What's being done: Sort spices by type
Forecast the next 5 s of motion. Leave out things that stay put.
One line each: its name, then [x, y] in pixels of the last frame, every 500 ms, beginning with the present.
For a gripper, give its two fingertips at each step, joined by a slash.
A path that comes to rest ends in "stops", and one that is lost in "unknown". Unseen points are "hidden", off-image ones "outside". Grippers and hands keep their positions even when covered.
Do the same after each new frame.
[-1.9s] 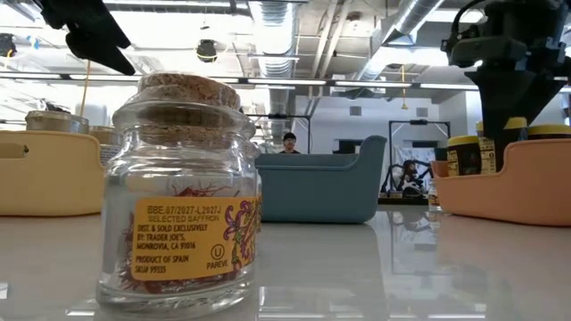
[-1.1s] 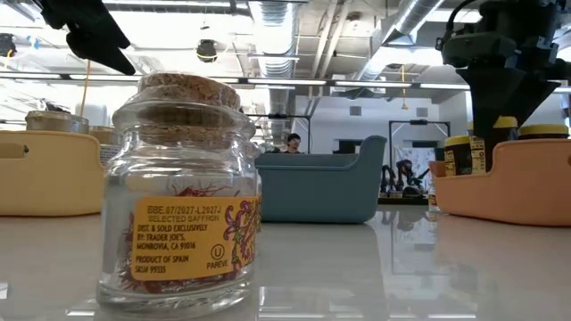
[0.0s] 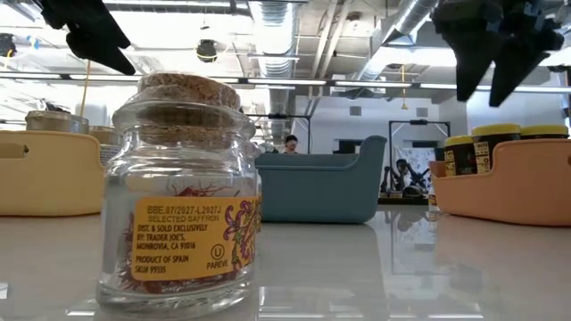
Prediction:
robot's right gripper: [462, 103]/[494, 107] [448, 55]/[485, 70] [500, 37]/[553, 50] outside outside outside outside outside outside outside outside

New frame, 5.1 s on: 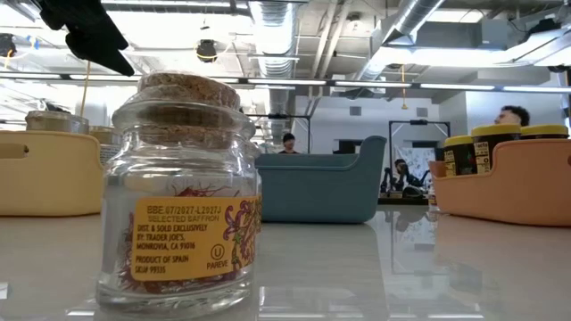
tall glass spice jar with dark and white label: hidden hidden hidden hidden hidden [245, 12] [239, 13] [227, 10] [227, 9] [228, 8] [224, 8]
robot's left gripper: [134, 74]/[128, 51] [134, 74]/[128, 51] [134, 73]/[128, 51] [144, 50]/[128, 29] [145, 39]/[123, 3] [178, 20]/outside [221, 24]/outside [243, 53]/[232, 11] [257, 26]/outside [264, 26]/outside [263, 25]/outside
robot's right gripper: outside outside outside outside outside outside/[268, 3] outside/[261, 6] outside outside outside outside/[254, 3]

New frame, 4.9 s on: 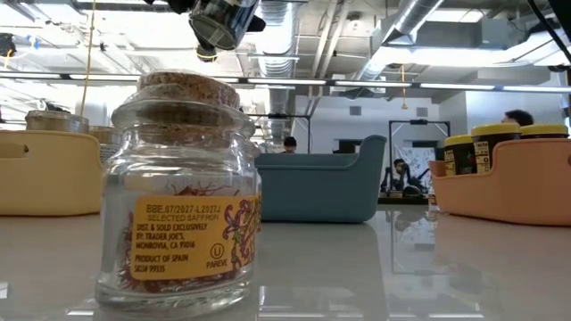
tall glass spice jar with dark and white label: [228, 8] [205, 6] [220, 11] [235, 16] [251, 17] [270, 5] [270, 2] [272, 0] [275, 0] stops
robot's left gripper: [264, 26]/outside [235, 20]/outside [199, 18]/outside [230, 28]/outside [276, 24]/outside [290, 14]/outside [292, 8]/outside [296, 4]/outside stops
robot's right gripper: outside outside/[315, 14] [343, 14]/[382, 27] [371, 40]/[386, 77] [342, 49]/[349, 88] [309, 30]/[315, 73] outside/[288, 32] outside/[271, 30] outside/[271, 17] stops

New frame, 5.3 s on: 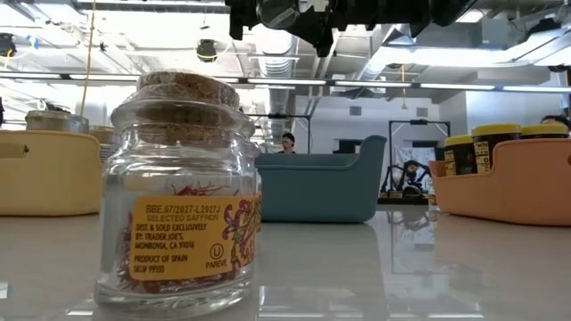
tall glass spice jar with dark and white label: [277, 1] [277, 7] [278, 16] [278, 24] [279, 29] [279, 29] [280, 29] [280, 29] [280, 29] [277, 29] [245, 33]
robot's left gripper: [298, 6]/outside [299, 16]/outside outside outside outside [269, 17]/outside [265, 30]/outside [267, 27]/outside [268, 27]/outside [268, 27]/outside [231, 38]/[248, 23]
robot's right gripper: outside/[271, 18] outside/[273, 33] [276, 11]/[275, 41] [276, 28]/[278, 54] [277, 36]/[280, 60] [278, 37]/[280, 60] [278, 37]/[280, 60] [278, 37]/[280, 61] [278, 37]/[281, 62] [277, 33]/[281, 65] [279, 44]/[284, 73]

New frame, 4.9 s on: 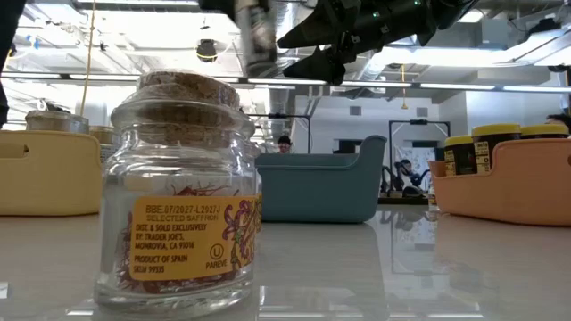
tall glass spice jar with dark and white label: [255, 29] [205, 49] [152, 76] [124, 96] [115, 107] [105, 119] [97, 135] [94, 144] [94, 146] stops
spice jar with wide silver lid: [56, 160] [56, 160] [56, 160] [53, 160] [47, 160] [42, 160] [37, 159] [32, 158] stops
robot's left gripper: [247, 34]/[264, 13] [197, 44]/[213, 31] [145, 63]/[161, 46] [118, 105]/[132, 96] [111, 111]/[126, 101] [96, 103]/[113, 93] [94, 118]/[112, 108] [91, 133]/[113, 124] stops
robot's right gripper: [279, 44]/[284, 73] [281, 46]/[286, 77] [279, 41]/[286, 76] [279, 34]/[284, 72] [280, 26]/[283, 67] stops

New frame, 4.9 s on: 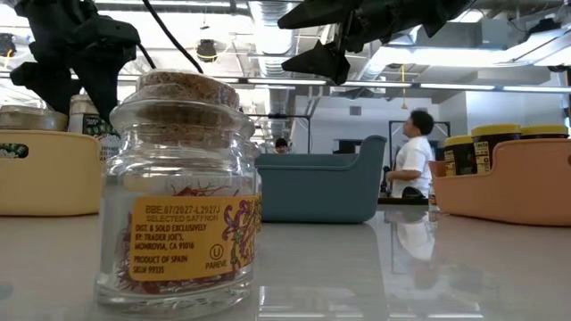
tall glass spice jar with dark and white label: [94, 147] [94, 154] [94, 162] stops
robot's left gripper: [89, 134]/[114, 124] [87, 134]/[118, 123] [85, 131]/[121, 117] [92, 105]/[126, 80] [92, 106]/[129, 81] [142, 94]/[171, 71] [148, 130]/[173, 117] [143, 152]/[162, 147] [141, 172]/[159, 171] [140, 181]/[156, 183] [142, 184]/[152, 184]
robot's right gripper: [280, 26]/[283, 67] [280, 26]/[283, 67] [280, 26]/[283, 67] [280, 26]/[283, 67] [280, 27]/[283, 68] [286, 43]/[290, 81] [284, 56]/[293, 91] [284, 63]/[296, 97] [284, 69]/[298, 100] [286, 73]/[300, 103] [287, 74]/[301, 105]

